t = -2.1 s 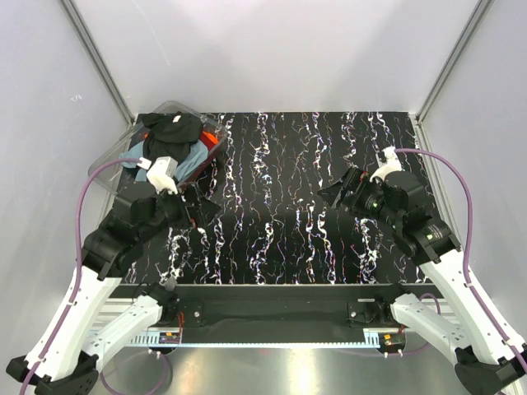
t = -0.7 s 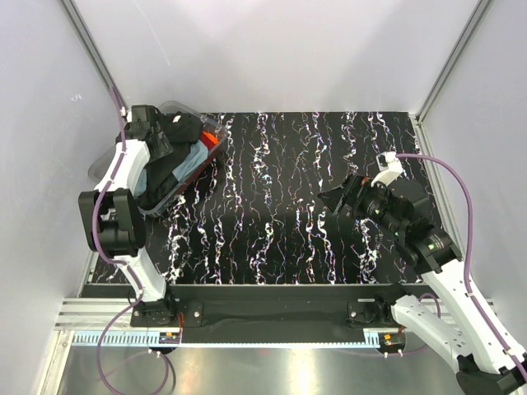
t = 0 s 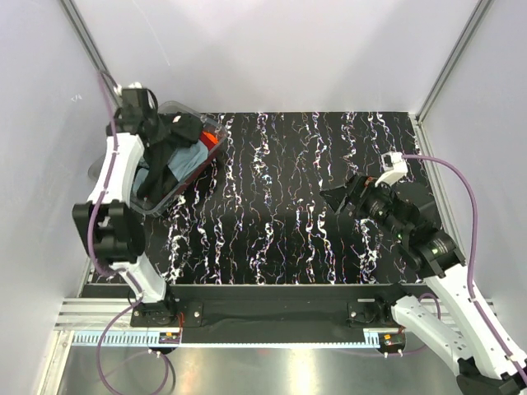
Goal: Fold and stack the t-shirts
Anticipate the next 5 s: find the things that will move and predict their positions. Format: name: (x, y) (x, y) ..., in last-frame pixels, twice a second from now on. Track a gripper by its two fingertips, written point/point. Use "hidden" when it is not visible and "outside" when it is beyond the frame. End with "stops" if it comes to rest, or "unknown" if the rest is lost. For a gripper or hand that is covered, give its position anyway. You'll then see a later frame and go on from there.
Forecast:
black t-shirt: (163, 153) (223, 170) (260, 205) (260, 235) (262, 228) (283, 204) (300, 191) (296, 181) (299, 162) (296, 189) (290, 211)
left gripper: (163, 136)/(160, 137) (204, 137)/(202, 140) (225, 175)/(224, 178) (217, 221)/(215, 225) (218, 205)/(217, 208) (228, 173)/(227, 176) (234, 160)/(232, 163) (232, 138)/(231, 141) (234, 152)/(232, 156) (237, 212)/(233, 216) (237, 230)/(229, 235)
right gripper: (320, 193)/(336, 212) (327, 190)/(340, 209) (323, 196)/(334, 210) (312, 210)/(319, 219) (328, 206)/(330, 213) (366, 184)/(367, 188) (388, 173)/(388, 178) (383, 152)/(383, 157) (379, 152)/(378, 157) (362, 190)/(370, 201) (336, 200)/(354, 215)

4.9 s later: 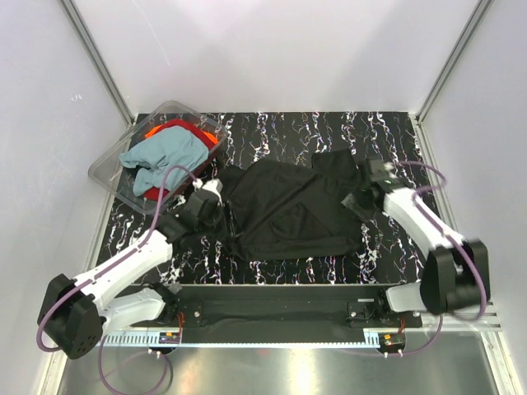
left gripper: (240, 234)/(233, 239) (223, 214)/(213, 220) (226, 221)/(215, 226) (227, 221)/(216, 227) (227, 225)/(216, 229) (225, 225)/(214, 228) (240, 201)/(220, 202) (251, 199)/(226, 195) (255, 203)/(231, 199) stops
right gripper: (343, 202)/(361, 219) (303, 196)/(329, 197) (300, 200)/(324, 195) (300, 202)/(324, 196) (304, 203)/(327, 198) (310, 201)/(334, 198) (321, 208)/(345, 209) (324, 212)/(348, 214) stops

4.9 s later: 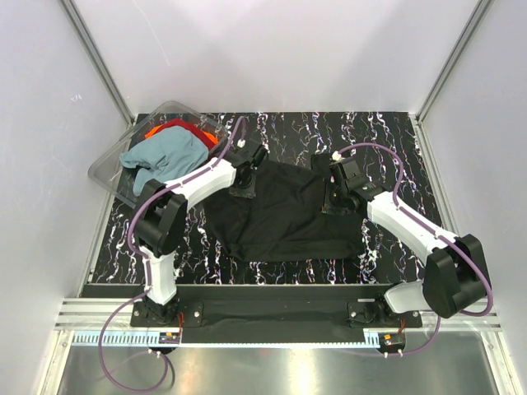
black t-shirt: (288, 211) (288, 211) (288, 211) (288, 211) (288, 211) (289, 211) (300, 197) (315, 157) (300, 201) (298, 201) (315, 149)
left gripper: (254, 197)/(231, 194) (261, 208)/(238, 203) (260, 208)/(237, 203) (259, 207)/(237, 202) (259, 206)/(236, 202) (257, 202)/(235, 197) (237, 162)/(224, 161) (185, 117)/(183, 121) (164, 130)/(162, 134) (183, 115)/(181, 120) (167, 115)/(166, 120)
right gripper: (322, 212)/(347, 214) (322, 212)/(347, 214) (321, 212)/(346, 214) (321, 212)/(345, 214) (320, 213)/(345, 214) (323, 210)/(346, 211) (346, 182)/(358, 185) (419, 129)/(419, 134) (446, 146)/(444, 150) (394, 92)/(392, 97) (415, 100)/(414, 105)

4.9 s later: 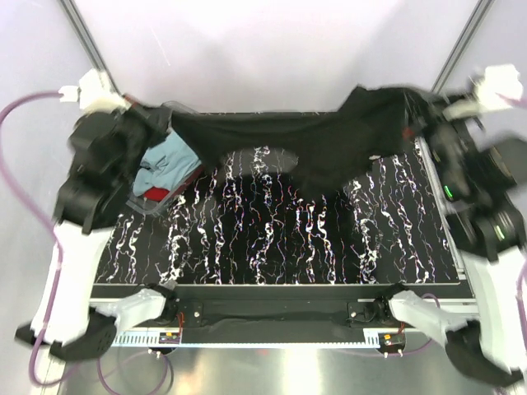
black t-shirt: (313, 142) (329, 202) (289, 238) (288, 200) (287, 190) (287, 195) (287, 197) (292, 198) (315, 205) (319, 201) (318, 200)
left gripper: (172, 111)/(170, 116) (135, 141)/(134, 145) (189, 137)/(187, 142) (216, 133)/(214, 136) (215, 128)/(212, 130) (216, 141)/(213, 143) (226, 155)/(222, 158) (236, 159)/(233, 163) (245, 153)/(241, 156) (246, 133)/(243, 135) (246, 132)/(242, 134)
right gripper: (405, 90)/(404, 95) (484, 172)/(483, 175) (383, 115)/(381, 120) (352, 111)/(353, 115) (344, 117)/(345, 121) (348, 148)/(349, 153) (340, 174)/(346, 180) (347, 174)/(354, 181) (373, 163)/(378, 167) (380, 140)/(385, 144) (380, 133)/(384, 137)

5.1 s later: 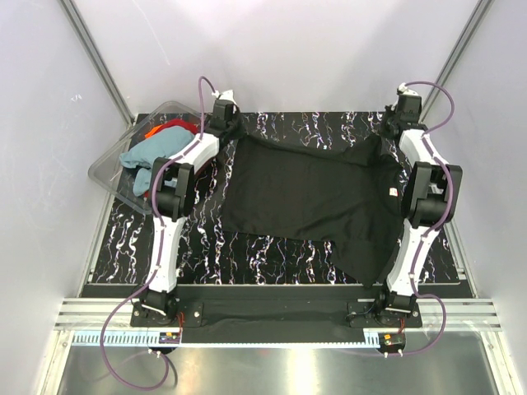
left gripper: (245, 134)/(242, 137) (240, 146)/(236, 149) (237, 156)/(233, 159) (236, 164)/(233, 167) (236, 171)/(232, 175) (236, 173)/(232, 177) (236, 178)/(232, 181) (237, 179)/(229, 182) (243, 169)/(231, 172) (247, 169)/(236, 170) (249, 170)/(237, 170)
right gripper: (380, 133)/(384, 137) (380, 153)/(384, 157) (379, 168)/(385, 173) (379, 180)/(385, 185) (379, 191)/(385, 196) (382, 197)/(387, 202) (381, 202)/(387, 207) (376, 207)/(387, 215) (369, 189)/(381, 195) (355, 186)/(365, 187) (345, 190)/(356, 191)

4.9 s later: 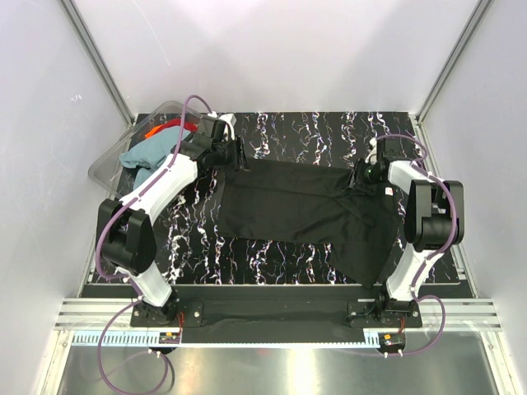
black t-shirt: (316, 211) (316, 211) (316, 211) (316, 211) (316, 211) (316, 211) (316, 211) (316, 211) (315, 211) (317, 210) (321, 200)
left gripper: (249, 170)/(237, 170) (249, 170)/(237, 170) (267, 176)/(254, 176) (289, 189)/(275, 186) (283, 178)/(269, 176) (271, 167)/(256, 169) (264, 170)/(251, 170) (265, 168)/(252, 169) (265, 168)/(252, 168) (264, 167)/(252, 167) (262, 160)/(251, 161)
right gripper: (345, 190)/(356, 191) (348, 190)/(360, 194) (363, 192)/(377, 202) (371, 206)/(387, 220) (370, 215)/(386, 232) (369, 217)/(385, 235) (372, 216)/(385, 237) (372, 221)/(384, 242) (379, 192)/(391, 210) (383, 175)/(392, 186) (388, 162)/(394, 170)

